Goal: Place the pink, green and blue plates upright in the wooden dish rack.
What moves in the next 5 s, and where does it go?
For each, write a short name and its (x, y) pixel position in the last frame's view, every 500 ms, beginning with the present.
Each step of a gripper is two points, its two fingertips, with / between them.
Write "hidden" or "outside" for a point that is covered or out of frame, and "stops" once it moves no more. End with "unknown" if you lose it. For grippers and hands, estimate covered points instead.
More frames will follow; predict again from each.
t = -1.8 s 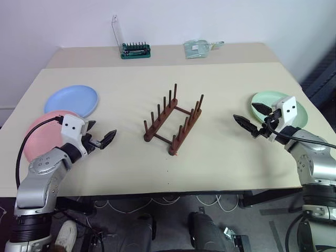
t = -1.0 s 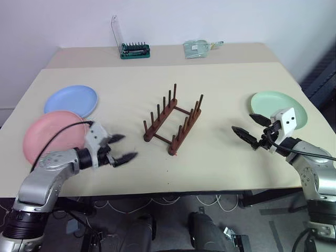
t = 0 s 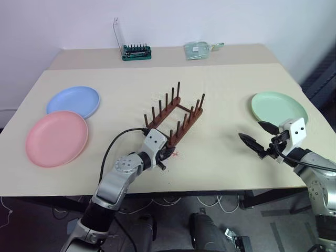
wooden dish rack: (174, 118) (187, 128) (195, 133) (197, 134) (198, 135) (201, 130) (199, 120) (197, 117) stops
left gripper: (169, 142)/(175, 148) (167, 148)/(172, 155) (168, 150)/(172, 159) (160, 152)/(165, 168) (160, 169)/(162, 177) (172, 157)/(174, 160) (169, 139)/(171, 142) (167, 145)/(169, 148) (173, 138)/(176, 140) (163, 142)/(165, 145) (114, 141)/(124, 142)
right gripper: (258, 122)/(238, 133) (253, 128)/(235, 140) (252, 134)/(234, 147) (250, 137)/(234, 151) (230, 154)/(226, 159) (217, 151)/(216, 153) (217, 136)/(216, 138) (219, 137)/(217, 139) (220, 139)/(219, 141) (225, 142)/(223, 144) (226, 135)/(221, 144)

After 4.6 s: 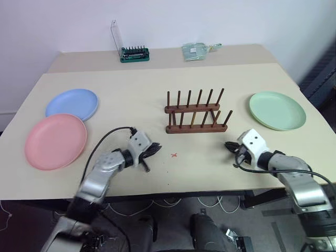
pink plate: (57, 139) (57, 139) (57, 139) (59, 138) (65, 137) (71, 101) (128, 59) (170, 56) (178, 55) (202, 55) (221, 64)
left gripper: (160, 143)/(162, 146) (102, 141)/(114, 141) (45, 139)/(67, 135) (25, 144)/(46, 139) (33, 144)/(42, 142) (36, 107)/(40, 106) (91, 54)/(95, 53) (132, 45)/(136, 44) (116, 30)/(133, 27) (107, 53)/(133, 55) (129, 104)/(146, 116)
right gripper: (226, 142)/(224, 145) (227, 134)/(221, 144) (227, 125)/(217, 143) (227, 121)/(215, 142) (228, 124)/(216, 145) (226, 108)/(216, 134) (190, 79)/(183, 110) (178, 83)/(179, 95) (181, 87)/(182, 93) (201, 82)/(203, 87) (219, 81)/(222, 83)

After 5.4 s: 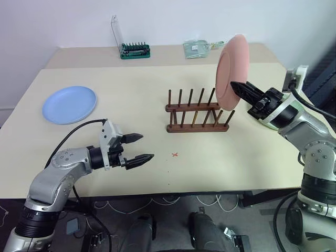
pink plate: (232, 72) (231, 81) (230, 89) (229, 96) stops
green plate: (279, 111) (279, 111) (279, 111) (279, 111) (291, 107) (267, 40) (207, 50) (207, 76) (205, 90) (204, 96) (204, 96)
left gripper: (144, 136)/(154, 155) (145, 137)/(156, 156) (146, 137)/(157, 157) (148, 139)/(159, 159) (148, 139)/(158, 159) (148, 137)/(159, 157) (147, 134)/(159, 154) (146, 135)/(158, 155) (146, 135)/(158, 155) (110, 110)/(128, 121) (58, 108)/(78, 106)
right gripper: (230, 82)/(234, 83) (245, 96)/(242, 101) (260, 110)/(251, 119) (273, 122)/(261, 132) (276, 118)/(271, 123) (257, 54)/(259, 55) (206, 67)/(209, 67) (205, 82)/(208, 82) (201, 87)/(213, 85) (191, 86)/(207, 70) (181, 90)/(195, 65)

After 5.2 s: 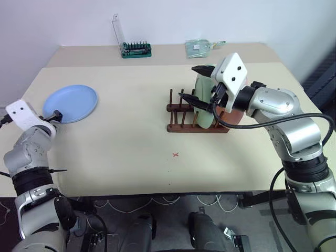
blue plate: (70, 105) (99, 85) (135, 59) (169, 38) (170, 37) (169, 35) (164, 21) (163, 69) (171, 73) (174, 74) (174, 78)
left gripper: (40, 117)/(58, 111) (71, 92)/(84, 89) (102, 64)/(110, 61) (132, 38)/(135, 37) (104, 28)/(119, 19) (62, 20)/(86, 5) (87, 97)/(109, 102) (118, 118)/(134, 128) stops
right gripper: (178, 93)/(191, 68) (175, 88)/(182, 78) (172, 80)/(174, 90) (168, 73)/(165, 98) (165, 75)/(165, 90) (160, 75)/(161, 80) (156, 38)/(168, 34) (156, 66)/(166, 66) (165, 67)/(171, 66) (168, 64)/(173, 64) (168, 64)/(174, 64)

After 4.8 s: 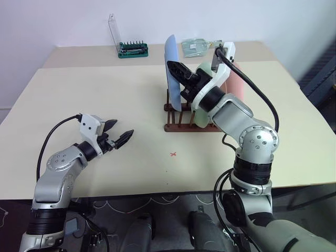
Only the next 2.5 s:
blue plate: (173, 73) (175, 85) (176, 92) (177, 95) stops
right gripper: (167, 61)/(172, 61) (170, 69)/(176, 69) (166, 71)/(177, 74) (170, 56)/(188, 54) (238, 91)/(257, 79) (261, 123)/(279, 111)

